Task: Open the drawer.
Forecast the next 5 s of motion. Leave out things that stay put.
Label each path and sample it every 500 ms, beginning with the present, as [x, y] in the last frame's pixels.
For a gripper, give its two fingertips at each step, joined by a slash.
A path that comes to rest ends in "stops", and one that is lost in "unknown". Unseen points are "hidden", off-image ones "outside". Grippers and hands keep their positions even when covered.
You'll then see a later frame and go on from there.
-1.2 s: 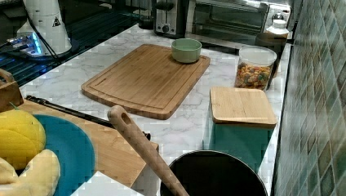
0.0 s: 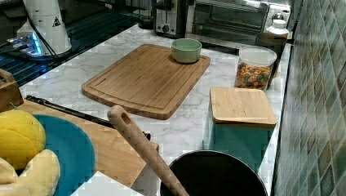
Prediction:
wooden drawer with black handle: [55, 153] [55, 153] [55, 153] [55, 153] [55, 153] [55, 153] [55, 153] [55, 153] [55, 153] [77, 132] [98, 112]
black robot gripper: outside outside [115, 77]/[144, 65] [106, 91]/[136, 77] [97, 106]/[128, 89] [98, 121]/[129, 105] [96, 129]/[128, 115] [91, 128]/[121, 114] [85, 127]/[115, 114] [106, 109]/[134, 99] [127, 92]/[153, 83]

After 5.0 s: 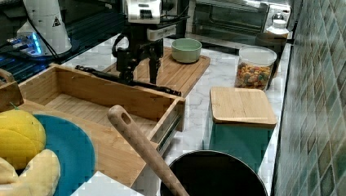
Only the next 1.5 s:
wooden drawer with black handle: [98, 112] [102, 108] [107, 105] [110, 102]
black robot gripper: [127, 92]/[153, 83] [131, 88]/[157, 80] [135, 85]/[160, 77] [138, 82]/[163, 75]

